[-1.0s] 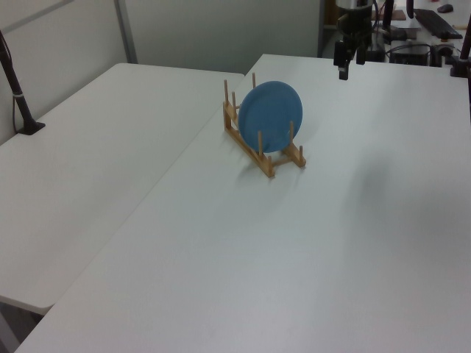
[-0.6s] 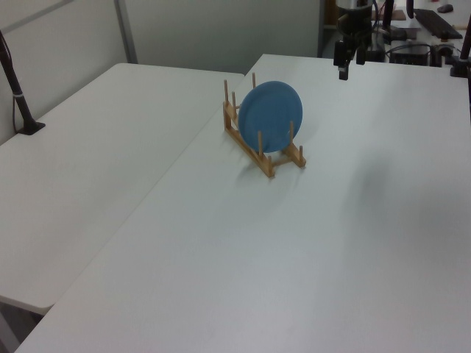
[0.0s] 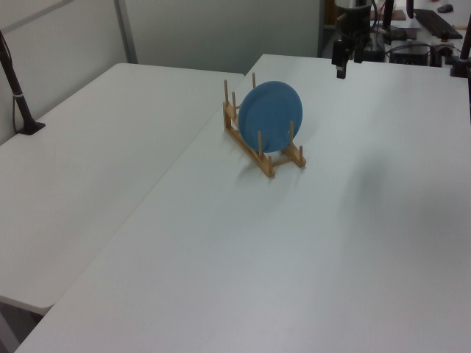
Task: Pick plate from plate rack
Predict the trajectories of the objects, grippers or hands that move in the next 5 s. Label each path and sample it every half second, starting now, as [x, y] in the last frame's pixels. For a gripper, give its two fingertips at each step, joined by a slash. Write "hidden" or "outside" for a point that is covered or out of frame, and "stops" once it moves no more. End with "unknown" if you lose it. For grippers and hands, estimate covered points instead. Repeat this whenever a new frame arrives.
blue plate: [270, 117] [270, 117] [270, 117] [270, 117] [270, 117] [269, 114] [257, 80] [243, 76] [289, 156] [339, 190] [353, 190]
gripper: [356, 63]/[341, 78] [330, 47]/[319, 65] [299, 57]/[295, 74] [289, 71]/[287, 86] [281, 80]/[281, 90] [278, 83]/[278, 85] [271, 48]/[270, 50] [267, 54]/[266, 55] [304, 129]/[304, 130] [343, 166]/[343, 167] [358, 165]/[358, 169]

